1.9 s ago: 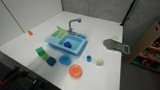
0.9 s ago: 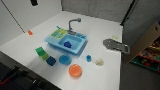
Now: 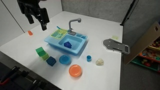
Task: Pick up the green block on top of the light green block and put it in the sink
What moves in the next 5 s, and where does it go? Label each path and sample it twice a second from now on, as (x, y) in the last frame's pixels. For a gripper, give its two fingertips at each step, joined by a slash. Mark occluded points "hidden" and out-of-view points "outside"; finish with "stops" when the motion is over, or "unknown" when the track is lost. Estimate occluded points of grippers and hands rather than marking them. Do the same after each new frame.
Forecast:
green block: (41, 52) (41, 52) (41, 52) (41, 52) (41, 52) (41, 52) (41, 52) (41, 52) (40, 50) (40, 45) (40, 38)
gripper: (44, 31)/(33, 25) (46, 40)/(36, 34) (45, 44)/(36, 39) (42, 48)/(34, 44) (41, 51)/(34, 47) (41, 52)/(35, 48) (42, 53)/(36, 49) (43, 54)/(39, 51) (41, 53)/(39, 51) (42, 47)/(39, 45) (42, 40)/(38, 38)

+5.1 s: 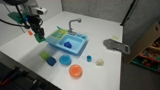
green block: (40, 38) (38, 29) (41, 24) (46, 21) (51, 17) (60, 23) (67, 28) (68, 28) (72, 31) (76, 37) (76, 43)
gripper: (41, 39)/(38, 37) (41, 32)/(37, 30) (38, 20)/(34, 18) (43, 14)/(39, 12) (52, 18)/(49, 16) (62, 24)/(58, 22) (68, 30)/(65, 28) (69, 30)/(66, 28) (74, 33)/(71, 30) (77, 38)/(74, 36) (77, 44)/(74, 41)

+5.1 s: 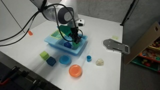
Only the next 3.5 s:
green block: (76, 44) (74, 46) stops
gripper: (77, 44)/(74, 42) (78, 45)/(73, 42) (79, 43)/(73, 39) (77, 37)/(71, 33) (73, 30)/(66, 26) (70, 22)/(62, 19) (60, 14)/(51, 11) (45, 1)/outside

